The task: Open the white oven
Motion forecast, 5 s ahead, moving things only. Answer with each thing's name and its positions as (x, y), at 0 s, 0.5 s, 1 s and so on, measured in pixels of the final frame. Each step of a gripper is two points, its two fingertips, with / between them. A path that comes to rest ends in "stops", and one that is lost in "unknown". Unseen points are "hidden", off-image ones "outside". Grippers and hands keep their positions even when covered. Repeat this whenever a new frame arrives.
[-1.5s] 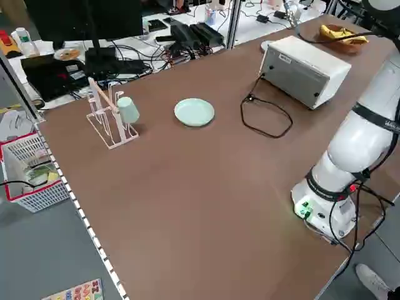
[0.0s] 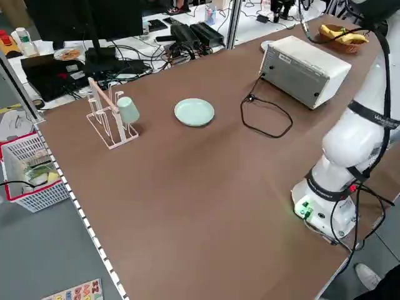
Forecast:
white oven door: hidden hidden hidden hidden hidden hidden (319, 64) (319, 68) (319, 72) stops
black robot gripper: (276, 22)/(286, 19) (294, 39)/(310, 34) (305, 51)/(325, 46) (305, 58)/(327, 50) (306, 61)/(328, 52) (306, 61)/(328, 52) (306, 60)/(328, 52) (305, 55)/(324, 48) (304, 50)/(320, 43) (283, 33)/(297, 28) (256, 13)/(269, 9)

